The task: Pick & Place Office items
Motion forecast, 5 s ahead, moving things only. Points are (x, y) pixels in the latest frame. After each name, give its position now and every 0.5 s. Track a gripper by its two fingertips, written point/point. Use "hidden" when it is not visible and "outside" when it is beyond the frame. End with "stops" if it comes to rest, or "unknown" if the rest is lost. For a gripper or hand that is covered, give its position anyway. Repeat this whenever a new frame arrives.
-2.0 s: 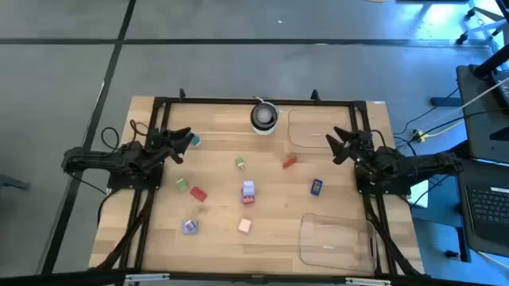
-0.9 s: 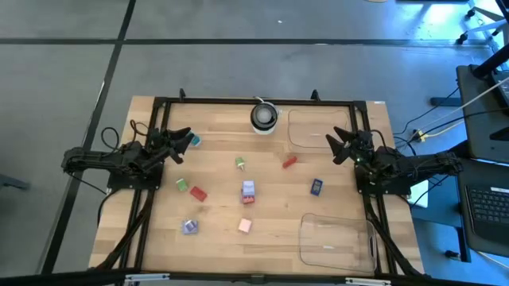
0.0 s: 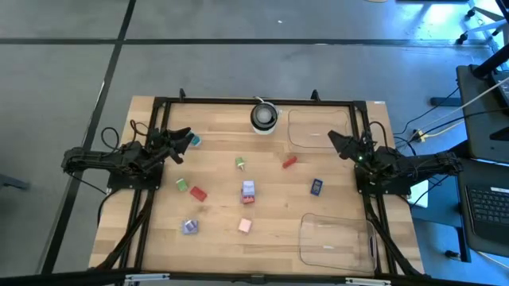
robot's right gripper: (329, 133)/(331, 131) (329, 132)/(333, 129) (331, 135)/(330, 131) (320, 135)/(326, 122) (294, 167)/(294, 146) (288, 184)/(284, 166) (289, 182)/(283, 166) (292, 175)/(287, 158) (291, 171)/(287, 159) (288, 166)/(287, 164) (284, 162)/(284, 159)

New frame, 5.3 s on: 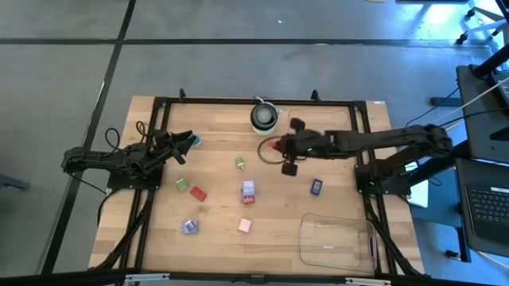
red rectangular eraser: (276, 145) (266, 122) (267, 125) (289, 114) (311, 117) (318, 126) hidden hidden (315, 137) hidden hidden
robot's left gripper: (193, 132)/(196, 137) (195, 135)/(198, 141) (197, 137)/(199, 143) (191, 130)/(195, 134) (185, 124)/(189, 127) (183, 124)/(188, 126) (182, 123)/(187, 125) (181, 123)/(187, 124) (178, 121)/(184, 122) (178, 121)/(184, 122) (168, 118)/(176, 118)
robot's right gripper: (272, 145)/(273, 142) (265, 122)/(266, 118) (267, 121)/(268, 118) (288, 113)/(289, 110) (308, 117)/(311, 115) (315, 126)/(318, 125) (313, 134)/(316, 133) (310, 133)/(317, 131) (308, 123)/(318, 120) (297, 156)/(306, 155) (302, 183)/(314, 183)

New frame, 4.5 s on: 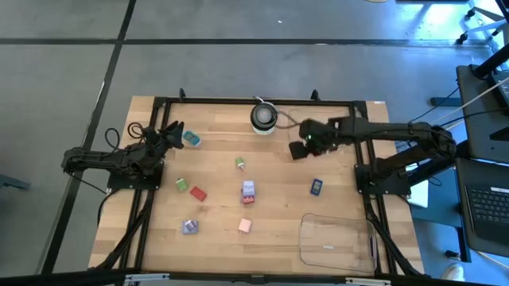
dark blue eraser: (317, 187) hidden hidden hidden hidden hidden (307, 140) (300, 127) (294, 113) (309, 114) hidden
robot's left gripper: (178, 121)/(184, 122) (168, 118)/(176, 118) (167, 118)/(175, 118) (167, 118)/(175, 118) (167, 118)/(175, 118) (167, 118)/(175, 118) (167, 118)/(175, 118) (168, 118)/(175, 118) (172, 119)/(178, 119) stops
robot's right gripper: (297, 156)/(306, 155) (302, 183)/(314, 183) (310, 193)/(321, 194) (309, 190)/(320, 191) (311, 189)/(319, 190) (306, 177)/(313, 178) (301, 136)/(308, 133) (289, 124)/(294, 117) (286, 121)/(291, 114) (308, 123)/(315, 121) (318, 129)/(325, 129)

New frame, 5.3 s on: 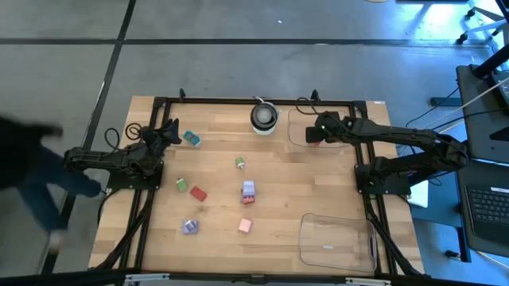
robot's left gripper: (173, 119)/(178, 119) (174, 120)/(180, 120) (175, 120)/(181, 120) (182, 123)/(187, 125) (190, 125)/(194, 130) (205, 126)/(211, 136) (198, 131)/(205, 138) (200, 132)/(199, 142) stops
robot's right gripper: (315, 134)/(322, 134) (314, 138)/(322, 138) (313, 139)/(323, 137) (307, 124)/(318, 121) (299, 114)/(310, 110) (297, 118)/(307, 114) (295, 123)/(305, 118) (295, 123)/(305, 118) (296, 120)/(306, 116) stops

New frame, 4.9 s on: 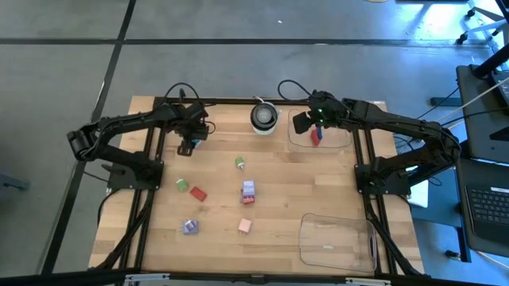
teal eraser: (192, 137) (192, 137) (192, 137) (192, 137) hidden hidden hidden hidden (223, 113) (231, 106) (239, 99)
robot's left gripper: (198, 134)/(196, 144) (198, 132)/(198, 143) (198, 132)/(198, 143) (198, 133)/(196, 145) (197, 135)/(192, 146) (196, 137)/(192, 146) (195, 134)/(191, 141) (205, 131)/(205, 139) (227, 96)/(230, 105) (233, 90)/(236, 98) (240, 89)/(241, 90)
robot's right gripper: (297, 117)/(308, 113) (297, 117)/(308, 113) (297, 117)/(308, 114) (297, 117)/(308, 113) (297, 117)/(308, 113) (297, 117)/(308, 113) (297, 117)/(308, 113) (297, 117)/(308, 113) (297, 117)/(308, 113) (281, 120)/(288, 109) (266, 117)/(271, 103)

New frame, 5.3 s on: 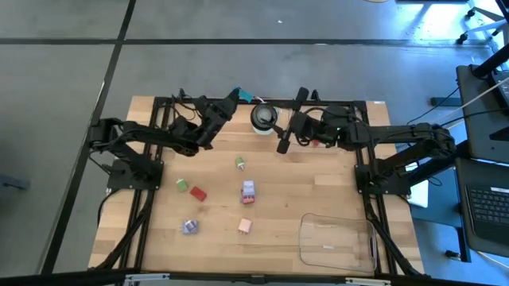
teal eraser: (243, 95) (249, 97) (255, 100) (258, 103) (258, 105) (270, 105) (303, 112) (323, 123) hidden hidden hidden
robot's left gripper: (241, 89)/(239, 89) (254, 92)/(251, 93) (254, 93)/(251, 94) (257, 98)/(254, 99) (257, 98)/(253, 100) (252, 86)/(246, 88) (258, 88)/(254, 92) (260, 90)/(255, 94) (261, 96)/(254, 99) stops
robot's right gripper: (260, 118)/(266, 103) (257, 117)/(263, 102) (260, 113)/(267, 99) (260, 112)/(266, 100) (262, 108)/(264, 104) (270, 107)/(273, 103) (315, 125)/(318, 122) (327, 132)/(330, 130) (330, 130)/(333, 128) (326, 133)/(329, 131) (323, 131)/(332, 126)

